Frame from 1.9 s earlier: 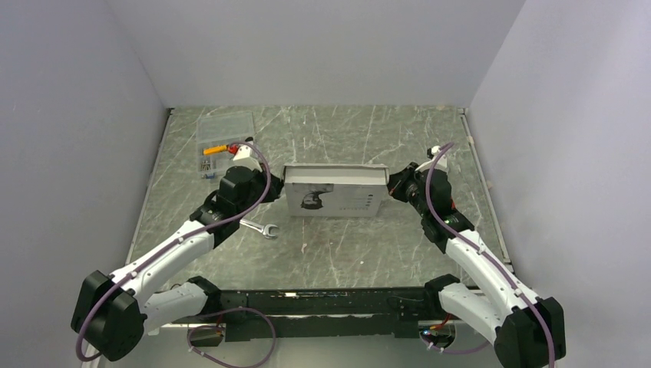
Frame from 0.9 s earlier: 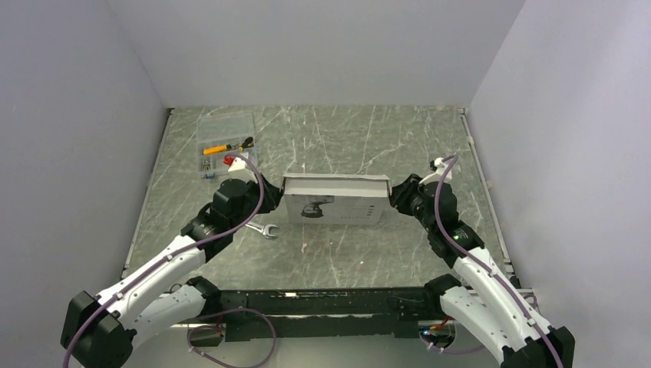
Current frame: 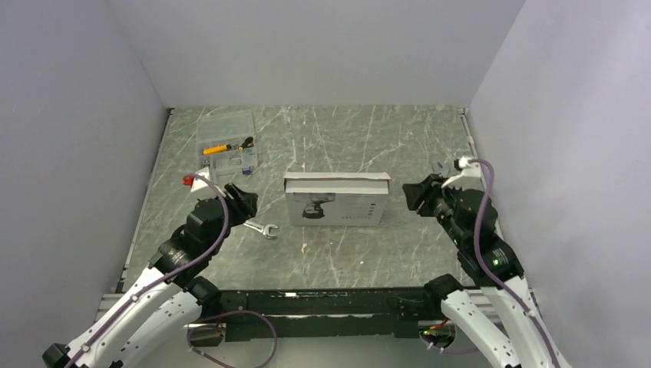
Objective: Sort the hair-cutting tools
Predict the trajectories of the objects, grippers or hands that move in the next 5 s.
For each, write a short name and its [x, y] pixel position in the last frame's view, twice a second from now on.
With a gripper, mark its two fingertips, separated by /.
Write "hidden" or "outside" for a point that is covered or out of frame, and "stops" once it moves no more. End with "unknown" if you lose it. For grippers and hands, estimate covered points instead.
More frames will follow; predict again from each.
robot's left gripper: [240, 200]/[255, 194] [234, 199]/[252, 192] [232, 196]/[251, 189] [232, 192]/[255, 188] [254, 184]/[277, 191] [273, 176]/[284, 182] [281, 178]/[282, 178] [282, 177]/[282, 177] stops
robot's right gripper: [404, 185]/[417, 186] [393, 194]/[409, 193] [389, 188]/[401, 188] [391, 183]/[395, 183] stops

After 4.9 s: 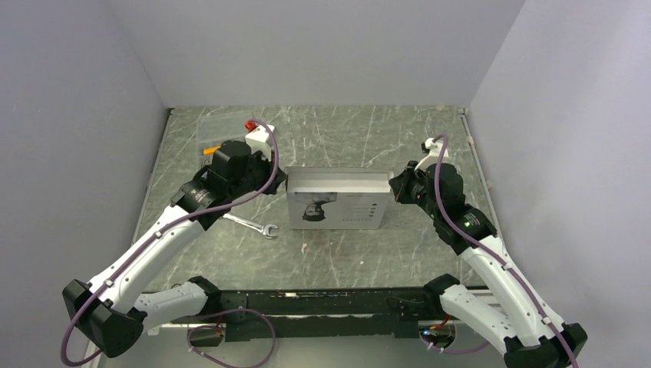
robot's left gripper: [285, 175]/[285, 175] [286, 173]/[286, 173] [286, 171]/[286, 171] [287, 170]/[287, 170] [288, 169]/[288, 169] [287, 176]/[287, 176] [281, 188]/[293, 188] [270, 184]/[284, 186] [279, 181]/[288, 184] [275, 175]/[289, 179] [278, 171]/[286, 173]

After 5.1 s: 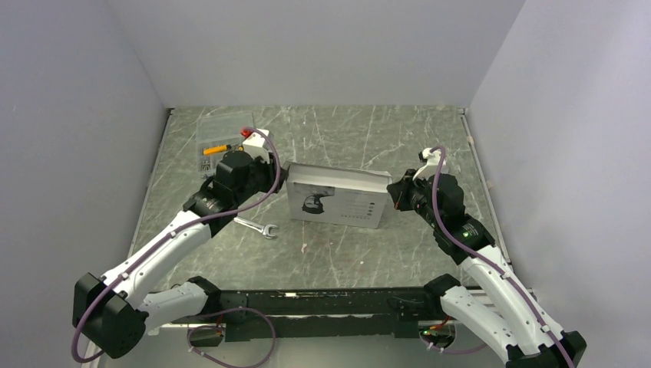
robot's left gripper: [281, 170]/[286, 172] [285, 171]/[285, 171] [286, 170]/[286, 170] [285, 170]/[285, 170] [282, 173]/[282, 173] [284, 173]/[284, 173] [279, 179]/[286, 181] [268, 178]/[286, 180] [269, 175]/[286, 177] [271, 165]/[286, 167] [281, 165]/[283, 166]

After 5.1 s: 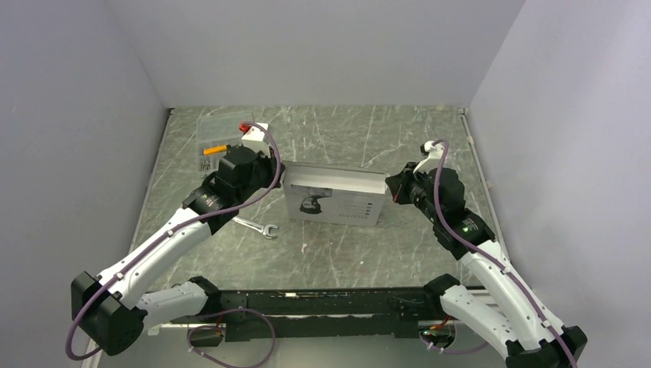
robot's left gripper: [283, 166]/[283, 166] [285, 169]/[285, 169] [285, 172]/[285, 172] [258, 185]/[284, 189] [253, 161]/[277, 157] [273, 166]/[289, 158] [280, 176]/[293, 170] [281, 180]/[293, 173] [275, 174]/[288, 167] [284, 179]/[290, 174] [283, 178]/[287, 175]
robot's right gripper: [388, 179]/[388, 179] [387, 184]/[387, 184] [383, 189]/[391, 189] [383, 184]/[405, 183] [380, 171]/[401, 175] [378, 173]/[392, 182] [376, 179]/[387, 186] stops

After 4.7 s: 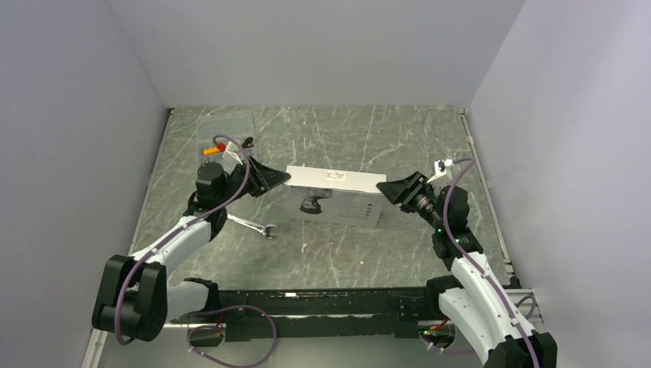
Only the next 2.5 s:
robot's left gripper: [284, 179]/[288, 175] [283, 178]/[287, 175] [284, 188]/[290, 187] [278, 230]/[283, 229] [263, 222]/[284, 220] [253, 214]/[278, 208]
robot's right gripper: [378, 185]/[386, 189] [380, 186]/[386, 189] [381, 195]/[387, 196] [376, 225]/[382, 228] [373, 220]/[389, 226] [378, 195]/[401, 201]

